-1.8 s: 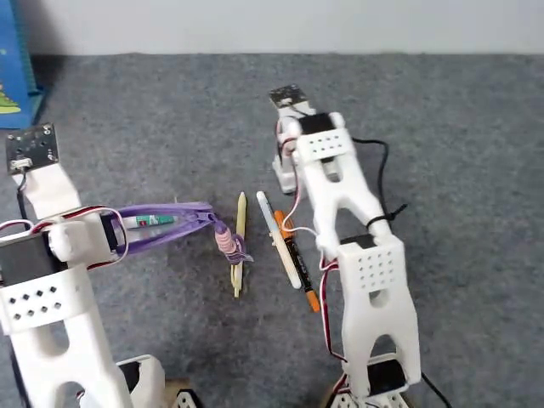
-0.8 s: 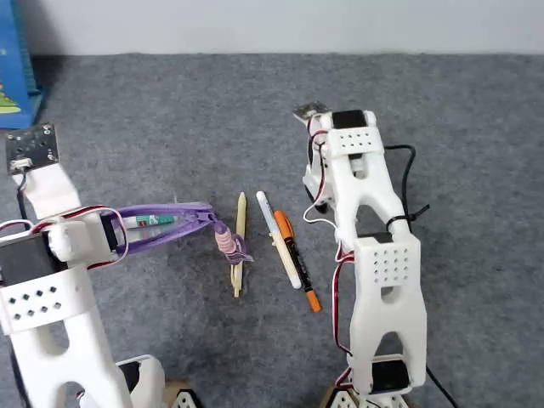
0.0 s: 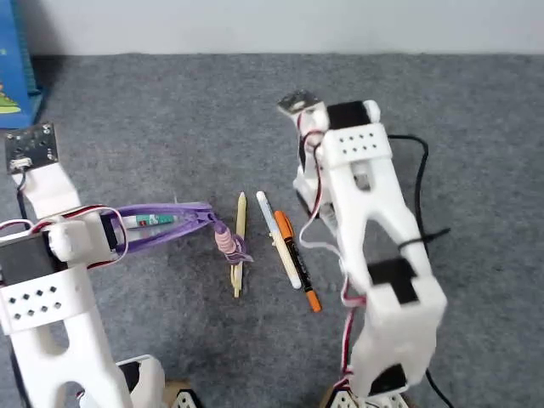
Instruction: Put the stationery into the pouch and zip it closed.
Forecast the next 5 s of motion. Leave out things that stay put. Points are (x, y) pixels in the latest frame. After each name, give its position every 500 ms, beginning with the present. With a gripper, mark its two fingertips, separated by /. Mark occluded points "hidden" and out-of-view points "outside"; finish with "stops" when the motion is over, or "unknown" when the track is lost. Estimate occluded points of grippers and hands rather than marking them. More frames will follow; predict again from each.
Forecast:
pale blue eraser: hidden (281, 194) (185, 196) (161, 203) (148, 207) (147, 215) (136, 225) (129, 226) stops
left gripper: (107, 228)/(111, 238) (107, 228)/(111, 238) (107, 228)/(111, 238) (107, 228)/(111, 238) (107, 227)/(112, 238) (108, 227)/(112, 237) (104, 227)/(108, 237) (98, 228)/(102, 238) stops
right gripper: (315, 212)/(328, 207) (276, 203)/(291, 195) (169, 199)/(192, 184) (146, 205)/(168, 190) (133, 208)/(162, 185) (152, 212)/(192, 175) (200, 209)/(242, 178) (247, 219)/(284, 199) (277, 230)/(307, 218) (274, 227)/(301, 217) (275, 227)/(299, 217)

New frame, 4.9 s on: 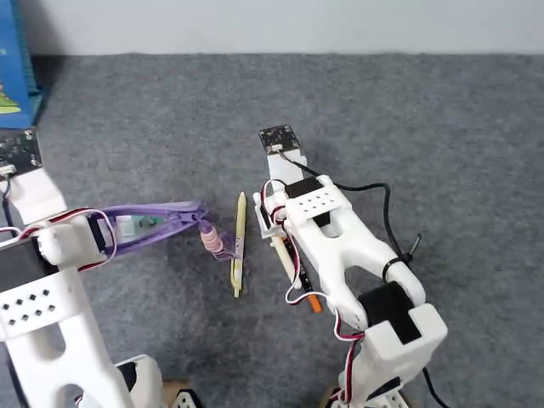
orange and black marker: (298, 262) (303, 260) (311, 262) (299, 257) (244, 234) (184, 204) (164, 182) (158, 199) (152, 216) (150, 223) (150, 223)
right gripper: (272, 227)/(298, 217) (289, 225)/(305, 220) (298, 223)/(310, 219) (276, 211)/(291, 204) (218, 189)/(237, 176) (170, 168)/(190, 151) (165, 149)/(189, 133) (209, 170)/(238, 157) (253, 191)/(287, 180) (272, 203)/(301, 195) (272, 211)/(292, 204)

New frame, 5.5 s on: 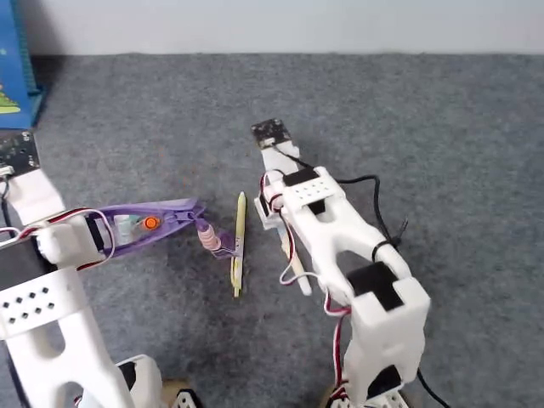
orange and black marker: (150, 224) (150, 224) (150, 224) hidden hidden (151, 224) (149, 226) (144, 229) (136, 228) stops
white and cream pen: (288, 247) (292, 245) (225, 226) (180, 211) (134, 195) (119, 199) (122, 215) (121, 225) (112, 223) stops
yellow pen: (239, 244) (239, 244) (239, 244) (239, 244) (239, 244) (239, 244) (239, 244) (239, 244) (239, 244) (243, 248) (249, 238)
green and white glue stick: (138, 221) (138, 221) (138, 221) hidden hidden hidden hidden (136, 221) (128, 220) stops
right gripper: (273, 218)/(284, 213) (267, 212)/(281, 202) (199, 192)/(218, 180) (157, 179)/(177, 166) (115, 167)/(136, 153) (102, 174)/(121, 160) (154, 173)/(181, 161) (222, 170)/(261, 159) (232, 218)/(264, 207) (237, 223)/(254, 217) (238, 205)/(249, 201)

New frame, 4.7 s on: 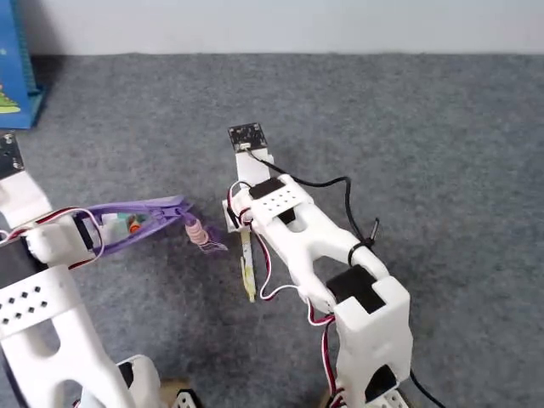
orange and black marker: (134, 228) (134, 228) (134, 228) hidden hidden (136, 241) (136, 230) hidden (134, 229) (128, 230) (117, 234)
yellow pen: (246, 250) (251, 229) (186, 217) (132, 186) (115, 198) (112, 208) (104, 207) (99, 196) (82, 191) (119, 197) (134, 203)
right gripper: (238, 220)/(248, 218) (237, 195)/(250, 189) (167, 185)/(181, 173) (119, 163)/(136, 148) (106, 181)/(120, 166) (99, 188)/(113, 174) (87, 193)/(100, 177) (75, 187)/(86, 171) (58, 181)/(68, 167) (105, 185)/(116, 173) (130, 199)/(146, 181)

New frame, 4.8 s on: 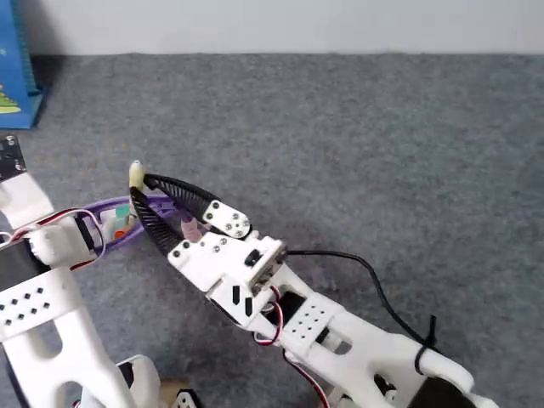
purple mesh zipper pouch: (128, 223) (126, 221) (128, 224) (129, 225) (129, 225) (129, 225) (166, 215) (212, 202) (276, 199) (294, 216) (308, 214)
orange and black marker: (120, 234) (112, 236) (108, 237) (107, 238) (107, 238) (107, 238) (150, 223) (204, 204) (267, 211) (269, 213) (282, 218)
white and cream pen: (110, 229) (107, 229) (105, 229) (105, 229) (105, 229) (105, 229) hidden hidden hidden (252, 217) hidden
yellow pen: (135, 197) (132, 212) (129, 224) (128, 229) (128, 229) (128, 229) (166, 218) (212, 204) hidden (312, 210) (318, 205)
green and white glue stick: (121, 212) (123, 211) (123, 215) (122, 218) (122, 218) (122, 218) hidden hidden hidden (279, 180) hidden
left gripper: (82, 232)/(88, 242) (84, 231)/(89, 241) (84, 231)/(89, 241) (83, 231)/(88, 241) (83, 231)/(88, 241) (83, 231)/(88, 241) (139, 209)/(147, 218) (209, 181)/(221, 188) (231, 154)/(290, 178) (206, 164)/(266, 188) (157, 201)/(215, 224)
right gripper: (132, 188)/(144, 177) (126, 215)/(149, 187) (152, 230)/(181, 192) (177, 235)/(209, 203) (182, 239)/(209, 218) (182, 242)/(199, 233) (195, 253)/(212, 246) (211, 266)/(230, 259) (210, 267)/(230, 260) (220, 262)/(240, 256) (253, 248)/(275, 244)

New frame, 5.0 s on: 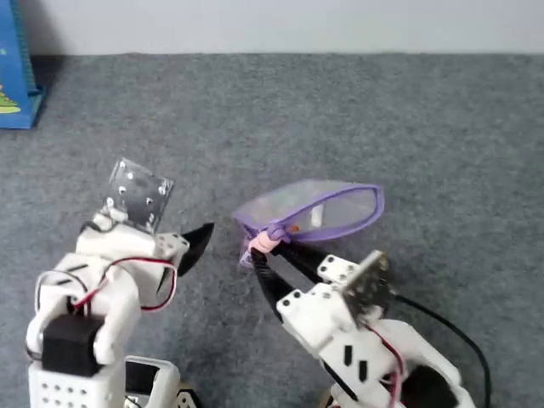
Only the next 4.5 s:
purple mesh zipper pouch: (308, 212) (307, 230) (306, 247) (305, 253) (303, 252) (296, 256) (287, 260) (285, 261) (284, 261) (280, 263)
orange and black marker: (282, 218) hidden hidden hidden hidden hidden (297, 251) (297, 252) (296, 252) (292, 255)
yellow pen: (318, 205) hidden hidden hidden (286, 265) (280, 272) (274, 280) stops
left gripper: (156, 200)/(214, 223) (170, 219)/(227, 246) (185, 238)/(240, 270) (183, 245)/(242, 279) (172, 242)/(239, 278) (172, 241)/(241, 284) (172, 244)/(239, 291) (174, 261)/(242, 311) (196, 284)/(254, 347) (206, 263)/(257, 326)
right gripper: (252, 249)/(275, 245) (256, 241)/(283, 236) (259, 232)/(291, 227) (253, 222)/(286, 217) (240, 219)/(271, 214) (226, 234)/(256, 227) (215, 246)/(246, 238) (216, 245)/(247, 238) (215, 246)/(246, 238) (208, 257)/(239, 247)

